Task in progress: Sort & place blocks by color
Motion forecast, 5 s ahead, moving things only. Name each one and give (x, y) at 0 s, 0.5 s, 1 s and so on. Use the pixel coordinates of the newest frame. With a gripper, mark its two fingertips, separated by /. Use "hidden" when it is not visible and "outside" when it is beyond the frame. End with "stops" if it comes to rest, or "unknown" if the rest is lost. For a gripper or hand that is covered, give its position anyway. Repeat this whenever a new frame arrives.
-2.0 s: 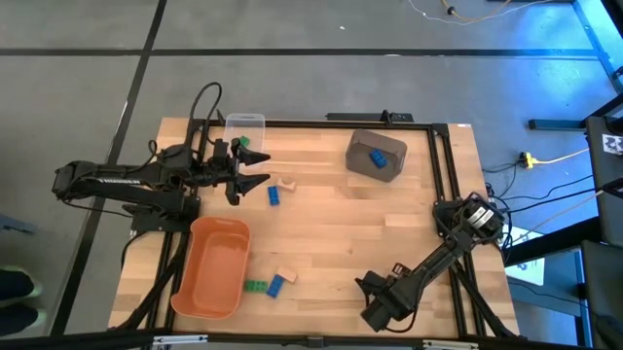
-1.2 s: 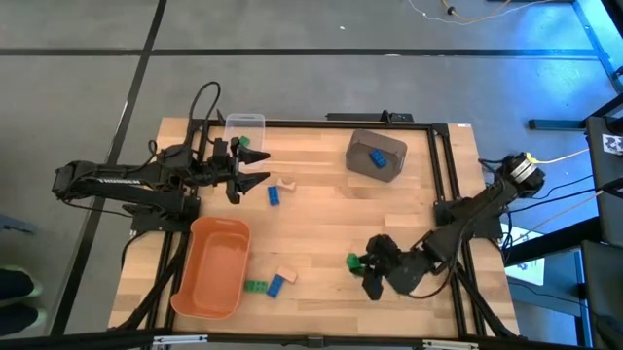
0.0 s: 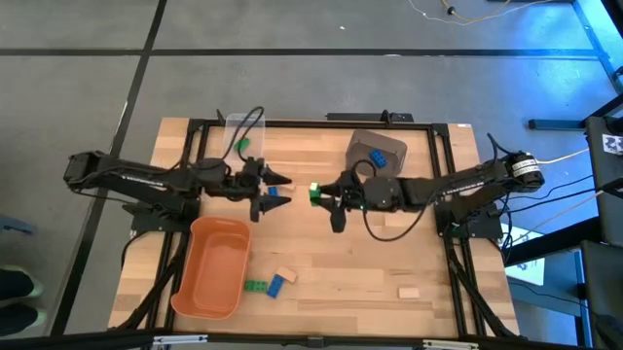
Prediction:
green toy brick: (315, 194) (313, 189) (312, 185) (312, 183) (312, 184) (300, 228) (295, 260) (295, 260) (295, 260) hidden hidden
robot's left gripper: (293, 182)/(292, 199) (309, 172)/(310, 189) (317, 173)/(318, 191) (316, 171)/(316, 181) (314, 174)/(314, 174) (294, 156)/(294, 156) (289, 167)/(289, 167) stops
robot's right gripper: (311, 198)/(314, 191) (310, 194)/(310, 185) (309, 189)/(310, 180) (309, 189)/(310, 181) (309, 191)/(310, 180) (319, 189)/(322, 171) (321, 215)/(321, 197) (313, 252)/(319, 240) (293, 266)/(294, 265) (284, 255)/(284, 255) (296, 262)/(296, 262)

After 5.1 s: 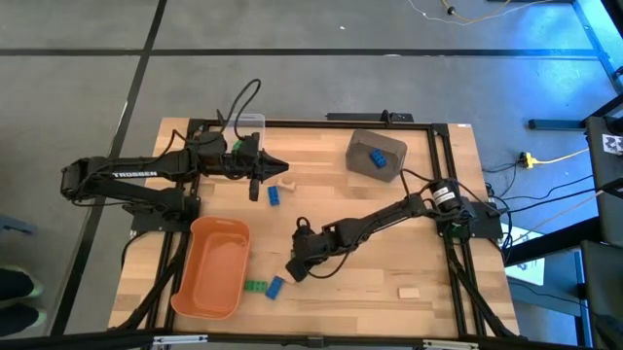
green toy brick: hidden hidden (295, 260) (295, 260) (295, 260) (295, 260) (296, 260) (297, 261) (314, 259) (321, 255) (322, 255)
robot's left gripper: (289, 166)/(289, 168) (289, 165)/(289, 168) (289, 165)/(289, 167) (289, 163)/(289, 166) (290, 166)/(290, 176) (307, 193)/(309, 206) (287, 251)/(287, 261) (286, 261)/(286, 261) (308, 259)/(308, 259) (308, 231)/(308, 231) (299, 186)/(299, 186)
robot's right gripper: (298, 262)/(298, 262) (323, 241)/(323, 241) (331, 222)/(331, 222) (323, 230)/(323, 230) (345, 229)/(345, 229) (361, 229)/(361, 229) (362, 230)/(362, 230) (361, 229)/(361, 229) (361, 228)/(361, 228) (361, 228)/(361, 228) (344, 247)/(345, 240)

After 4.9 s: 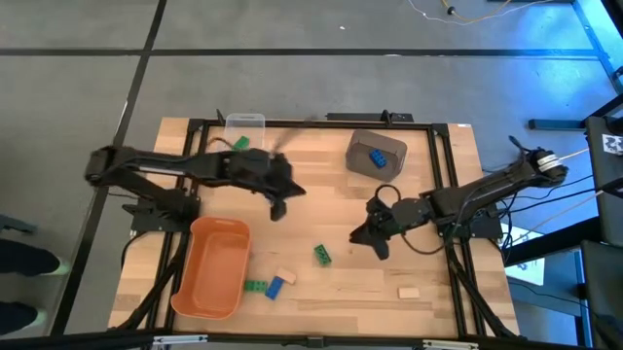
robot's left gripper: (306, 193)/(306, 193) (280, 169)/(280, 169) (278, 172)/(278, 172) (278, 171)/(278, 171) (279, 167)/(279, 167) (279, 165)/(279, 165) (279, 164)/(279, 164) stops
robot's right gripper: (349, 242)/(350, 237) (325, 255)/(331, 246) (318, 262)/(330, 255) (321, 265)/(333, 257) (322, 265)/(334, 257) (323, 257)/(336, 249) (328, 252)/(338, 242) stops

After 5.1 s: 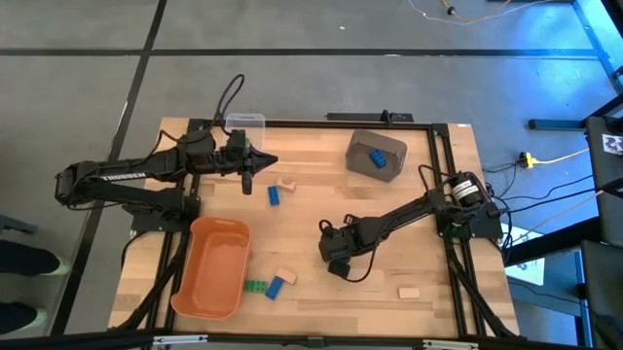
green toy brick: hidden hidden hidden (319, 209) (316, 196) (308, 203) (307, 205) (307, 205) (298, 188) (283, 160) (262, 136)
robot's left gripper: (278, 158)/(278, 158) (273, 150)/(274, 156) (259, 150)/(261, 161) (271, 167)/(271, 175) (291, 187)/(295, 187) (301, 204)/(306, 202) (304, 204)/(308, 201) (305, 203)/(307, 203) (303, 192)/(305, 191) (292, 164)/(293, 164) (258, 132)/(259, 135)
robot's right gripper: (336, 251)/(339, 243) (350, 243)/(354, 235) (330, 224)/(334, 218) (320, 218)/(323, 211) (320, 205)/(323, 196) (313, 211)/(315, 202) (312, 212)/(314, 203) (311, 212)/(313, 203) (320, 216)/(325, 197) (345, 226)/(351, 204) (336, 219)/(344, 204)

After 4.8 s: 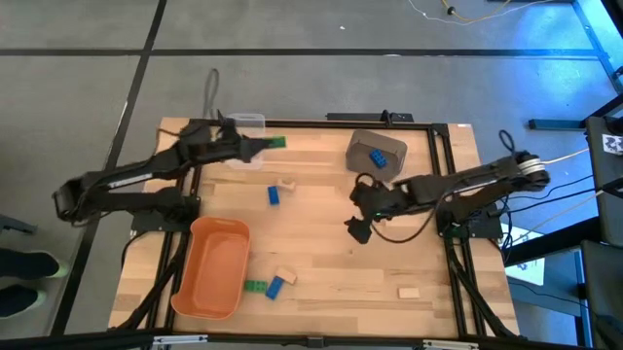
green toy brick: (274, 143) (247, 127) hidden hidden hidden hidden hidden (249, 150) (249, 150) hidden (249, 150)
wooden arch block: (286, 185) (286, 185) (286, 185) (286, 185) (286, 185) (286, 185) (286, 185) hidden hidden (285, 164) (269, 161)
robot's left gripper: (270, 141)/(272, 142) (240, 122)/(243, 125) (241, 139)/(245, 141) (241, 144)/(250, 149) (262, 128)/(270, 136) (270, 143)/(274, 154) (287, 172)/(286, 188) (291, 179)/(287, 193) (290, 185)/(288, 196) (291, 181)/(291, 183) (275, 149)/(275, 150)
robot's right gripper: (345, 224)/(355, 206) (328, 212)/(334, 199) (328, 207)/(336, 194) (329, 208)/(336, 194) (329, 208)/(336, 194) (328, 208)/(336, 194) (328, 207)/(335, 192) (328, 205)/(335, 191) stops

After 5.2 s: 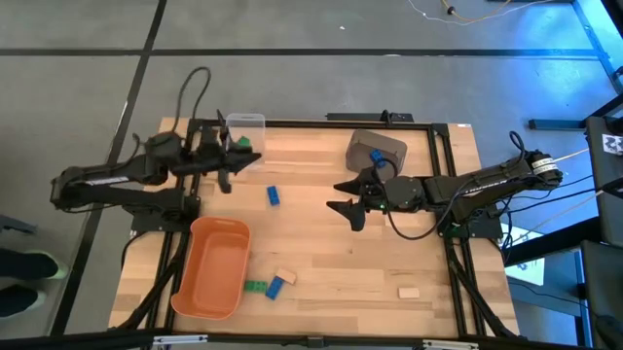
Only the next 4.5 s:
wooden arch block: (259, 159) (257, 160) (266, 164) (257, 201) hidden hidden (227, 261) stops
robot's left gripper: (262, 153)/(262, 154) (260, 153)/(259, 155) (267, 156)/(267, 157) (275, 188)/(274, 189) (217, 249)/(217, 251) (216, 261)/(216, 267) (222, 257)/(222, 271) (254, 173)/(265, 180) (266, 183)/(279, 184) (267, 188)/(280, 187)
robot's right gripper: (327, 203)/(334, 187) (328, 215)/(331, 194) stops

